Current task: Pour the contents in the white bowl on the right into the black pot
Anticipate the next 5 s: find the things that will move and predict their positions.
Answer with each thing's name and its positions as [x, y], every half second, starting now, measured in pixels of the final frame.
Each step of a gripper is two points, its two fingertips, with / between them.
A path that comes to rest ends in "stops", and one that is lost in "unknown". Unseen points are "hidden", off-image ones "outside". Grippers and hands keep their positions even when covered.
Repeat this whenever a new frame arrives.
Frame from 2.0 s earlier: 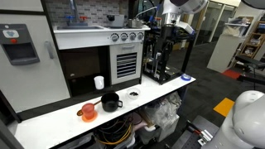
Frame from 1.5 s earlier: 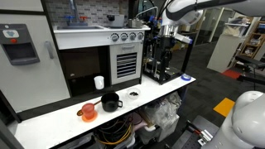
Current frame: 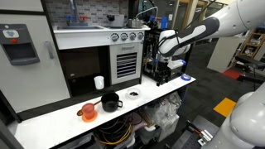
white bowl: [134, 94] [134, 94] [134, 94] [134, 94] [134, 94] [134, 94] [133, 93] [134, 90] [136, 84] [136, 81] [133, 81]
small dark pieces: [134, 94] [134, 94] [134, 94] [134, 94] [134, 94] [134, 94] [133, 93] [133, 90] [136, 85] [136, 82] [133, 82]
gripper: [166, 82]/[159, 86] [159, 85]/[152, 89] [153, 88]/[145, 91] [148, 85]/[141, 88] [145, 87]/[138, 90] [142, 88]/[136, 91] [138, 90]/[136, 91] [138, 88]/[138, 88] [141, 82]/[141, 82] [141, 77]/[141, 77] [136, 77]/[136, 77]

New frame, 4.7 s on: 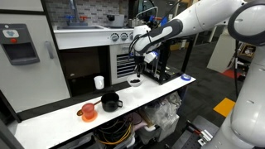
white bowl: [135, 81] [131, 82] [130, 82] [130, 82] [130, 82] [129, 82] [127, 82] [123, 83] [119, 84] [118, 85] [117, 85]
small dark pieces: [135, 81] [131, 83] [130, 83] [130, 83] [130, 83] [129, 82] [127, 82] [123, 84] [120, 85] [119, 86] [117, 86]
gripper: [139, 76]/[139, 76] [134, 77]/[133, 78] [133, 78]/[133, 78] [133, 78]/[133, 78] [133, 78]/[133, 78] [133, 77]/[133, 78] [130, 76]/[130, 77] [125, 77]/[125, 77] [122, 79]/[122, 79] [120, 79]/[120, 79] [119, 78]/[119, 79]

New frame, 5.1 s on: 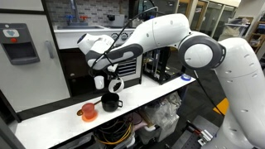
gripper: [119, 79]/[119, 79] [117, 80]/[117, 81] [118, 78]/[118, 78] [118, 78]/[118, 78] [117, 76]/[117, 77] [116, 75]/[116, 75] [116, 75]/[116, 75] [114, 76]/[115, 77] stops

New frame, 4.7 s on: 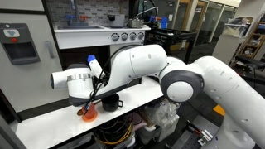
gripper: [113, 76]/[113, 76] [111, 76]/[112, 76] [110, 75]/[110, 76] [109, 76]/[110, 76] [109, 76]/[109, 77] [108, 78]/[108, 79] [108, 77]/[108, 77] stops

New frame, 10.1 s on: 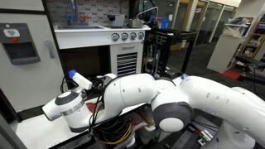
white bowl: [110, 81] [110, 80] [110, 79] [110, 76] [109, 74] [109, 74] [109, 73] [109, 72] [110, 72] [114, 69] [117, 67]
gripper: [104, 77]/[104, 77] [104, 77]/[104, 77] [103, 76]/[104, 76] [103, 73]/[103, 73] [102, 72]/[103, 72] [102, 72]/[103, 72] [102, 71]/[103, 71] [103, 71]/[103, 71] [103, 70]/[104, 70] [108, 67]/[108, 67] [112, 64]/[112, 64]

